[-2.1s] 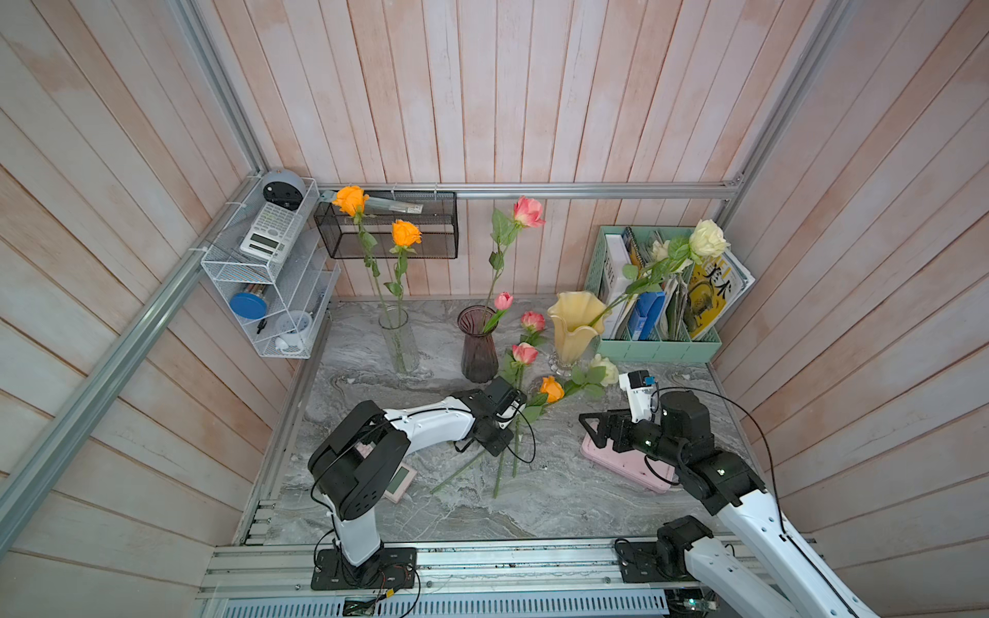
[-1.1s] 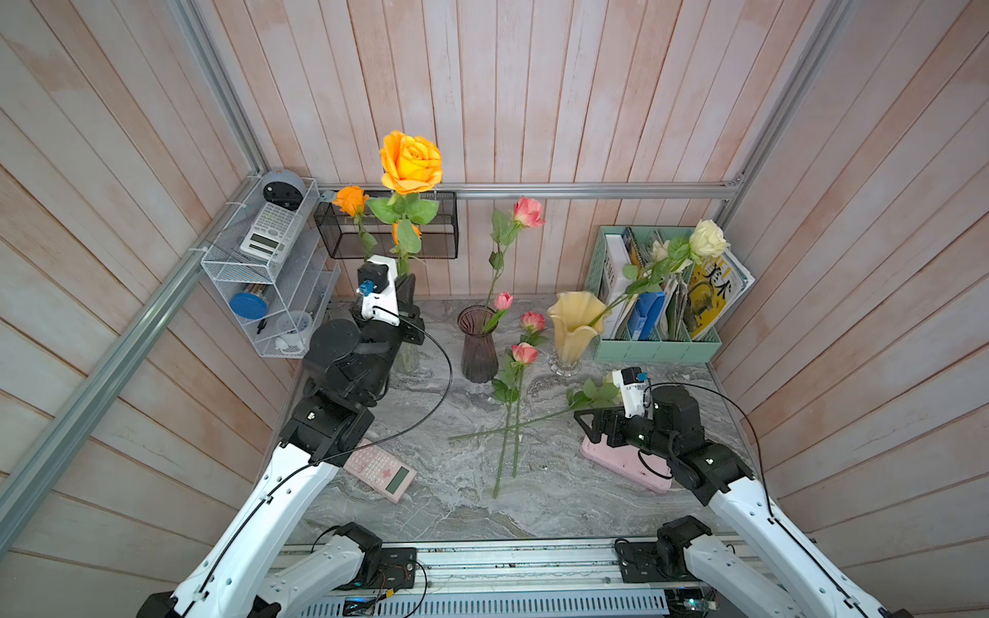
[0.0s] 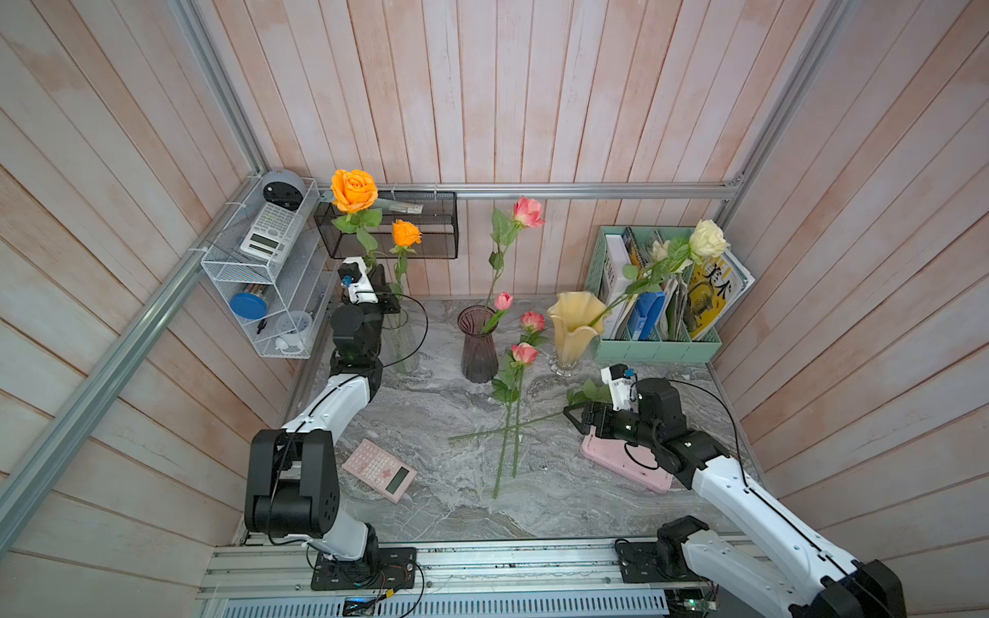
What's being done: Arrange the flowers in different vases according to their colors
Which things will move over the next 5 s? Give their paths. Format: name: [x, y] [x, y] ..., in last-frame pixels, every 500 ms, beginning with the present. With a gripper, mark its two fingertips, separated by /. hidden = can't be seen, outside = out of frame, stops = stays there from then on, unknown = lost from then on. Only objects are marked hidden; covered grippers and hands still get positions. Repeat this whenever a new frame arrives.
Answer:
orange rose: [372, 258] [396, 294] stops
white rose: [549, 409] [549, 409] [549, 409] [549, 409] [549, 409] [549, 409] [549, 409] [549, 408] [551, 391] [551, 349] [549, 306]
robot's left gripper: [378, 266]/[381, 266] [380, 293]/[399, 292] [429, 302]/[453, 311] [518, 382]/[534, 403] [552, 398]/[562, 420] [558, 406]/[564, 426] [554, 411]/[557, 425] [553, 415]/[553, 416] [549, 399]/[549, 401] [548, 364]/[550, 365] [549, 344]/[550, 345]
robot's right gripper: [565, 410]/[588, 413] [557, 411]/[581, 416] [558, 407]/[585, 413] [599, 401]/[628, 412] [606, 407]/[635, 420] [605, 413]/[633, 426] [603, 417]/[630, 429] [602, 417]/[629, 428] [602, 415]/[628, 426] [593, 402]/[610, 400] [536, 413]/[554, 393]

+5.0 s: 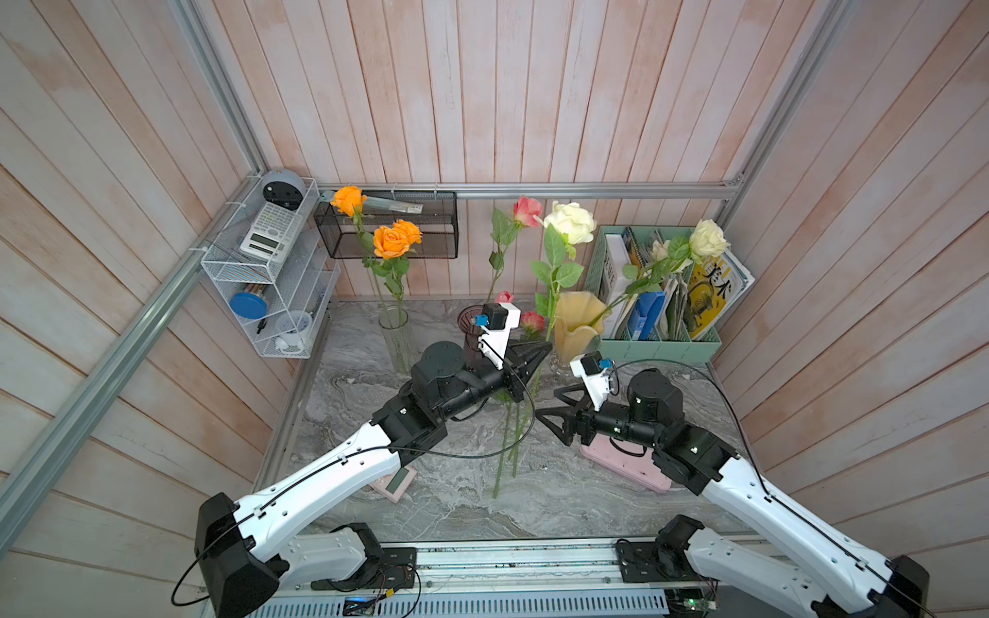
white rose: [549, 306] [543, 305] [538, 304] [556, 288] [598, 240] [619, 200] [593, 228] [571, 270] [527, 290] stops
robot's left gripper: [549, 344]/[550, 345] [542, 340]/[544, 341] [538, 341]/[539, 343] [527, 336]/[536, 342] [456, 325]/[501, 346] [446, 374]/[487, 390] [463, 407]/[500, 421] [486, 408]/[522, 420] [487, 414]/[521, 424] [479, 422]/[509, 433] [493, 422]/[512, 430]
robot's right gripper: [536, 413]/[554, 393] [519, 403]/[537, 381] [527, 406]/[543, 382] [517, 381]/[518, 379] [559, 327]/[561, 326] [587, 274]/[590, 273] [580, 288]/[583, 287] [577, 306]/[601, 300] [597, 322]/[628, 317] [598, 372]/[625, 367] [593, 391]/[619, 386]

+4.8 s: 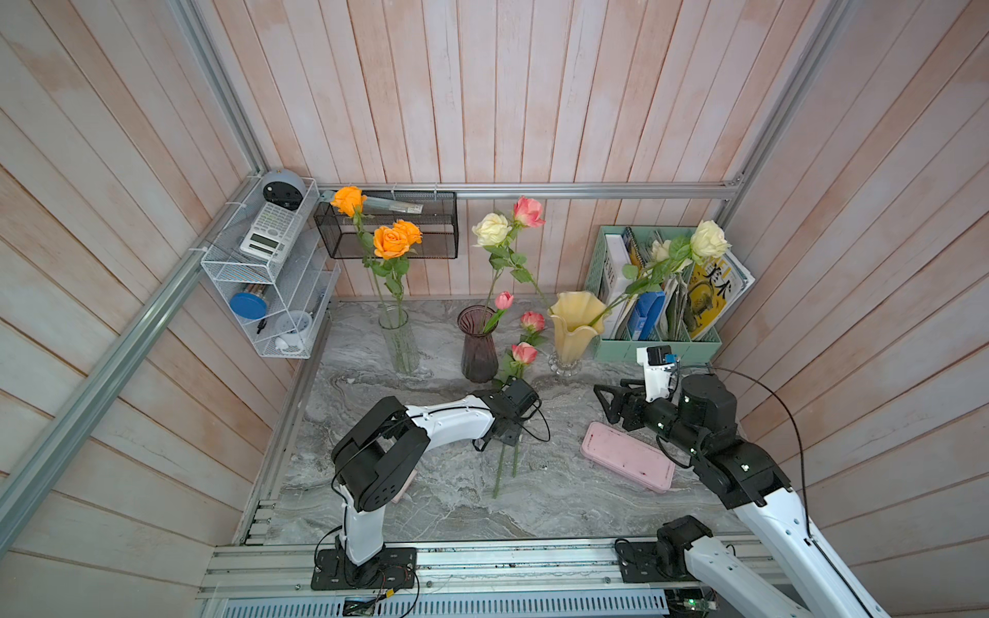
pink rose: [512, 409] [507, 409] [506, 414] [499, 406] [472, 375] [433, 321] [418, 231] [458, 232] [466, 243] [470, 279] [469, 296]
pink rose: [524, 388] [524, 388] [532, 392] [535, 394] [535, 394] [535, 394] [535, 394] [532, 400] [540, 421] [547, 454] [541, 449]
robot's left gripper: [487, 421]/[511, 431] [505, 426]/[511, 429] [505, 427]/[507, 427] [494, 413]/[496, 413] [467, 402]/[468, 403] [433, 363]/[435, 364] [441, 273]/[443, 273] [463, 256]/[465, 256] [473, 256]/[474, 257] [467, 283]/[481, 285] [428, 289]/[461, 293]
robot's right gripper: [595, 387]/[621, 382] [590, 399]/[614, 394] [566, 418]/[589, 412] [546, 420]/[571, 415] [521, 419]/[545, 413] [525, 423]/[541, 418] [529, 421]/[531, 421] [537, 427]/[539, 427] [546, 448]/[548, 447] [562, 497]/[564, 495] [576, 517]/[578, 515]

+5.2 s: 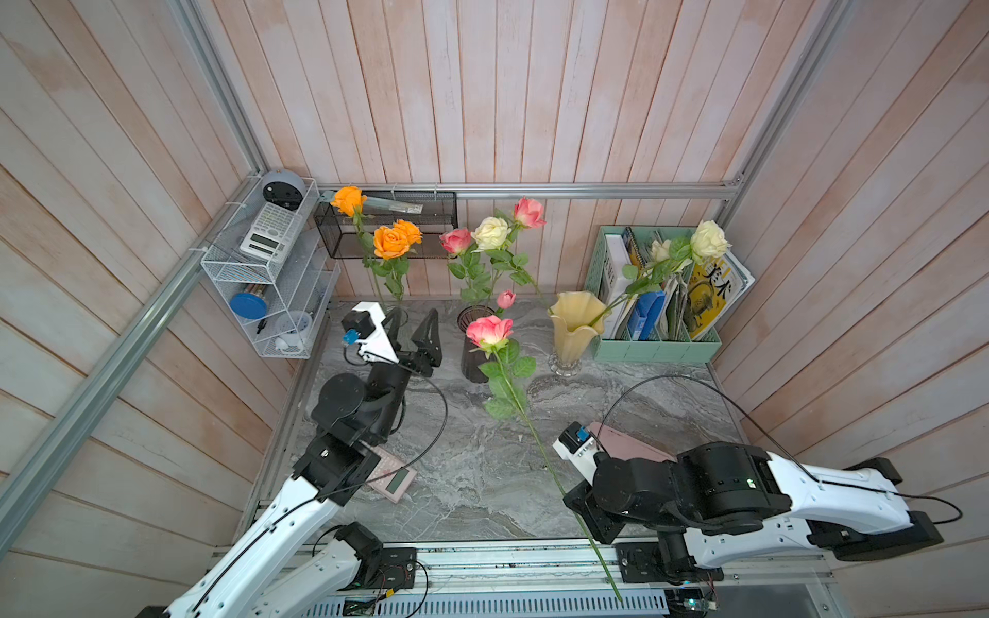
pink rose: [538, 440] [529, 263] [482, 147] [453, 173] [460, 224] [485, 287] [482, 313] [484, 330] stops
robot's left gripper: [400, 309]/[435, 311] [381, 406]/[422, 398] [400, 435]/[439, 428] [407, 432]/[446, 425] [408, 432]/[447, 426] [409, 431]/[448, 426] [408, 426]/[447, 421] [380, 394]/[422, 382] [335, 403]/[377, 385] [339, 405]/[378, 392] [351, 383]/[389, 373]
robot's right gripper: [566, 501]/[569, 498] [523, 353]/[525, 351] [481, 253]/[484, 252] [455, 244]/[458, 242] [461, 277]/[463, 276] [477, 297]/[487, 292] [478, 304]/[497, 293] [537, 376]/[568, 357] [627, 386]/[672, 392] [636, 383]/[677, 391] [630, 384]/[669, 390]

